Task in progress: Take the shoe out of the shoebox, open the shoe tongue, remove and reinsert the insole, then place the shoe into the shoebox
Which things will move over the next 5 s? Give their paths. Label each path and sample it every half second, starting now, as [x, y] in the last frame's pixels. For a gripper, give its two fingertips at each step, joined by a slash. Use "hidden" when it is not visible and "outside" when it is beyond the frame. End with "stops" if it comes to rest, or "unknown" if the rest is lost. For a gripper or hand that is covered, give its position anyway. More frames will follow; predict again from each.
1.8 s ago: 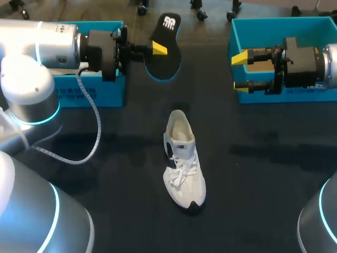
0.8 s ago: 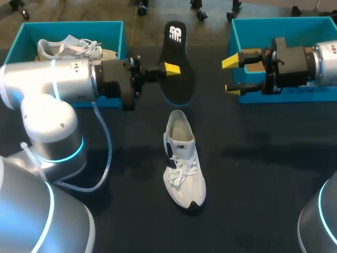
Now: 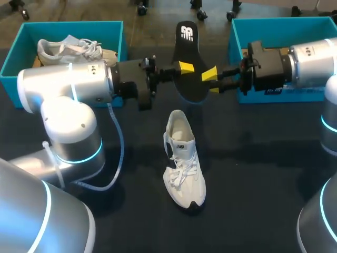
black insole with white logo: [190, 63] [193, 65] [196, 67] [200, 67] [197, 60] [195, 55] [193, 51] [189, 56] [183, 65] [178, 72] [178, 72]
robot's left gripper: [193, 69]/[193, 71] [198, 70]/[198, 72] [199, 72]/[199, 73] [192, 62]/[189, 77] [170, 60]/[165, 87] [152, 65]/[148, 97] [153, 69]/[146, 100] [149, 84]/[141, 113] [146, 101]/[140, 129] [147, 106]/[143, 134] [147, 106]/[143, 134]
robot's right gripper: [202, 79]/[204, 86] [199, 81]/[199, 85] [199, 83]/[199, 84] [201, 82]/[201, 83] [200, 80]/[200, 80] [196, 78]/[196, 78] [196, 76]/[196, 76] [192, 85]/[192, 84] [184, 98]/[184, 98] [181, 99]/[180, 99] [181, 99]/[180, 99]

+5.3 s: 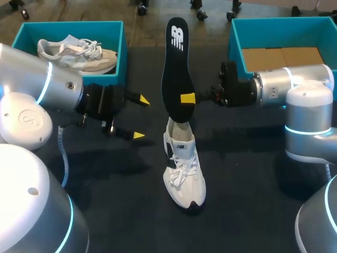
black insole with white logo: [178, 72] [179, 74] [182, 77] [181, 79] [181, 83] [180, 87] [179, 88] [179, 90] [179, 92] [181, 97] [180, 102]
robot's left gripper: [147, 106]/[143, 134] [149, 117]/[146, 143] [151, 119]/[149, 144] [150, 119]/[149, 144] [148, 122]/[149, 146] [154, 120]/[156, 144] [155, 119]/[157, 143] [159, 119]/[162, 143] [161, 123]/[163, 146] [160, 125]/[163, 148] [160, 126]/[162, 149]
robot's right gripper: [181, 99]/[181, 99] [181, 100]/[181, 100] [184, 105]/[184, 105] [184, 105]/[184, 105] [183, 108]/[183, 108] [181, 113]/[181, 112] [180, 113]/[180, 113] [179, 115]/[179, 114] [179, 117]/[179, 117] [181, 122]/[180, 122] [181, 127]/[181, 126]

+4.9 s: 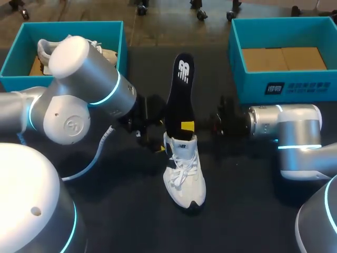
black insole with white logo: [181, 101] [180, 105] [179, 108] [179, 107] [180, 107] [180, 107] [179, 108] [180, 109] [180, 117] [181, 120] [180, 123]
robot's right gripper: [181, 126]/[181, 125] [181, 132]/[181, 132] [180, 133]/[180, 132] [180, 132]/[179, 130] [181, 129]/[181, 126] [180, 123]/[180, 120] [177, 119]/[177, 117] [178, 121]/[178, 121] [178, 131]/[178, 131] [179, 134]/[179, 133] [177, 127]/[177, 125]

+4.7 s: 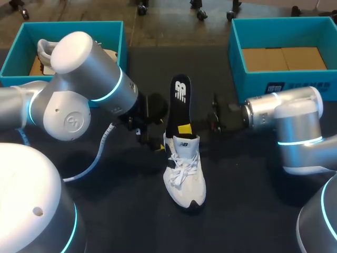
black insole with white logo: [181, 120] [180, 124] [180, 129] [180, 132] [180, 135] [180, 135] [181, 146] [182, 145] [182, 151] [182, 154] [183, 155]
robot's right gripper: [179, 131]/[178, 128] [177, 126]/[176, 124] [176, 130]/[176, 129] [176, 140]/[176, 140] [173, 134]/[173, 131] [174, 130]/[174, 130] [175, 142]/[175, 142] [175, 135]/[176, 134] [178, 129]/[178, 129] [176, 140]/[176, 140] [177, 134]/[177, 133]

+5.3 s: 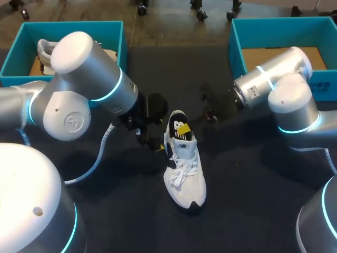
robot's left gripper: [160, 125]/[162, 148] [160, 125]/[162, 148] [160, 125]/[162, 148] [160, 125]/[162, 148] [160, 125]/[162, 148] [160, 125]/[162, 148] [160, 125]/[162, 148] [160, 125]/[162, 148] [157, 120]/[158, 142] [142, 101]/[139, 123] [132, 83]/[128, 105]
robot's right gripper: [178, 132]/[178, 132] [180, 140]/[180, 140] [180, 135]/[181, 134] [180, 129]/[181, 127] [180, 121]/[180, 121] [175, 122]/[175, 122] [173, 117]/[174, 115] [178, 108]/[179, 108] [187, 112]/[187, 112] [191, 112]/[191, 112] [195, 114]/[195, 114]

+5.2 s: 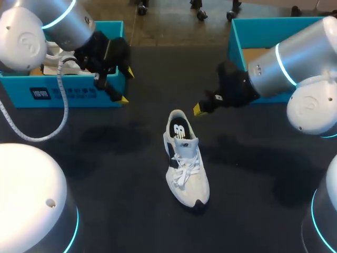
robot's right gripper: [195, 113]/[195, 113] [196, 113]/[196, 113] [199, 123]/[199, 123] [198, 120]/[198, 120] [186, 126]/[186, 126] [182, 129]/[182, 129] [185, 134]/[185, 134] [181, 140]/[181, 140] [180, 146]/[180, 146] [180, 134]/[180, 134] [178, 136]/[178, 136]

